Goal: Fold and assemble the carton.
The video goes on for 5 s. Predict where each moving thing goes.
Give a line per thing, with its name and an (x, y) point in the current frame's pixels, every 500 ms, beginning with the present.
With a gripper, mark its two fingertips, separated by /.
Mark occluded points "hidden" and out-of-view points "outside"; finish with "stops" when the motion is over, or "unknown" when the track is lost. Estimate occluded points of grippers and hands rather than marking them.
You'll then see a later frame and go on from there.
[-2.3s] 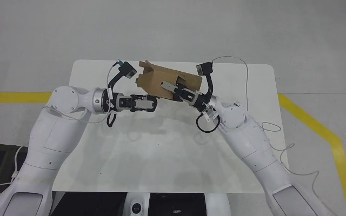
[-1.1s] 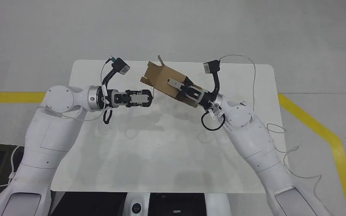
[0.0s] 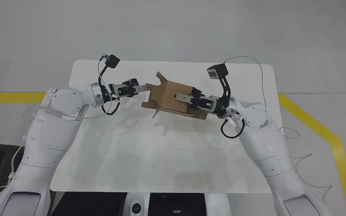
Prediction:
brown cardboard carton: (174, 98) (172, 100) (169, 102) (167, 104) (173, 96) (178, 88) (175, 94) (171, 99) (170, 104) (168, 109) (167, 106)
robot's left gripper: (138, 85)/(149, 87) (145, 90)/(154, 94) (145, 90)/(154, 93) (145, 90)/(154, 93) (142, 89)/(152, 92) (147, 95)/(158, 103) (145, 92)/(155, 98) (146, 93)/(156, 100) (141, 90)/(152, 95) (135, 84)/(146, 85) (139, 87)/(147, 89)
robot's right gripper: (175, 96)/(175, 96) (174, 95)/(174, 95) (167, 104)/(166, 103) (166, 104)/(165, 104) (173, 93)/(173, 93) (180, 83)/(180, 83) (174, 93)/(174, 93) (167, 98)/(167, 98) (170, 98)/(170, 98) (162, 114)/(162, 114) (167, 103)/(167, 103)

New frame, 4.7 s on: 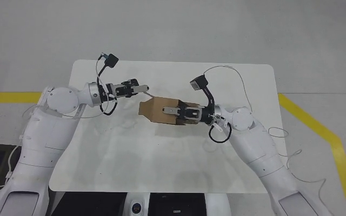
brown cardboard carton: (165, 111) (168, 103) stops
robot's left gripper: (138, 86)/(147, 88) (142, 89)/(150, 93) (144, 91)/(152, 95) (142, 90)/(151, 94) (135, 79)/(142, 83) (134, 80)/(149, 92) (130, 81)/(146, 91) (128, 80)/(145, 89) (131, 81)/(148, 93) (134, 84)/(150, 96) (140, 88)/(153, 100)
robot's right gripper: (163, 110)/(163, 110) (166, 102)/(166, 102) (162, 102)/(162, 102) (164, 101)/(164, 101) (168, 101)/(168, 101) (167, 101)/(167, 101) (167, 101)/(167, 101) (167, 101)/(167, 101) (166, 100)/(165, 100) stops

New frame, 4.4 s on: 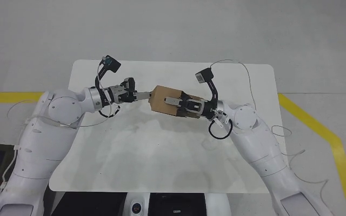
brown cardboard carton: (171, 102) (170, 102) (170, 103) (170, 104) (170, 105) (169, 106) (171, 105) (174, 108) (171, 114) stops
robot's left gripper: (134, 84)/(150, 95) (140, 88)/(153, 100) (143, 90)/(153, 100) (144, 91)/(151, 100) (148, 93)/(154, 102) (150, 93)/(156, 103) (149, 93)/(156, 103) (138, 83)/(148, 96) (130, 81)/(144, 104) (127, 83)/(141, 113) (141, 90)/(152, 124)
robot's right gripper: (165, 100)/(165, 100) (164, 99)/(164, 99) (164, 100)/(164, 100) (165, 103)/(165, 102) (164, 104)/(164, 104) (163, 104)/(163, 104) (164, 104)/(164, 104) (167, 105)/(167, 105) (162, 113)/(163, 113) (161, 109)/(165, 114) (173, 107)/(176, 113)

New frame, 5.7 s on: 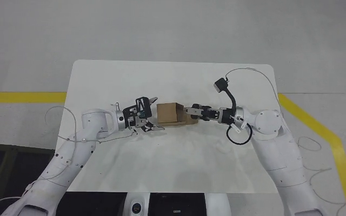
robot's right gripper: (188, 111)/(191, 111) (186, 113)/(186, 113) (186, 122)/(186, 122) (184, 121)/(184, 121) (176, 118)/(176, 118) (171, 119)/(171, 119) (185, 110)/(185, 110) (182, 109)/(182, 109) (179, 115)/(179, 115) (173, 117)/(173, 117) (175, 112)/(175, 112)

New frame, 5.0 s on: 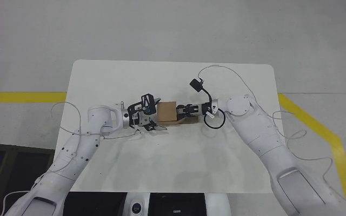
robot's right gripper: (175, 112)/(175, 112) (186, 117)/(186, 117) (182, 118)/(182, 118) (178, 114)/(178, 114) (174, 117)/(174, 117) (169, 118)/(169, 118) (172, 116)/(172, 116) (187, 112)/(188, 112) (195, 120)/(198, 121) (193, 121)/(196, 121) (189, 120)/(192, 121)

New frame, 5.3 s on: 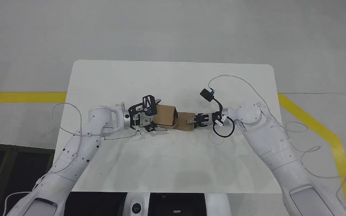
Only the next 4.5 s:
robot's right gripper: (186, 121)/(189, 122) (179, 119)/(182, 120) (175, 116)/(178, 117) (175, 111)/(180, 113) (175, 108)/(180, 112) (175, 110)/(178, 113) (176, 111)/(177, 113) (176, 114)/(178, 116) (177, 115)/(179, 117) (177, 117)/(179, 120)

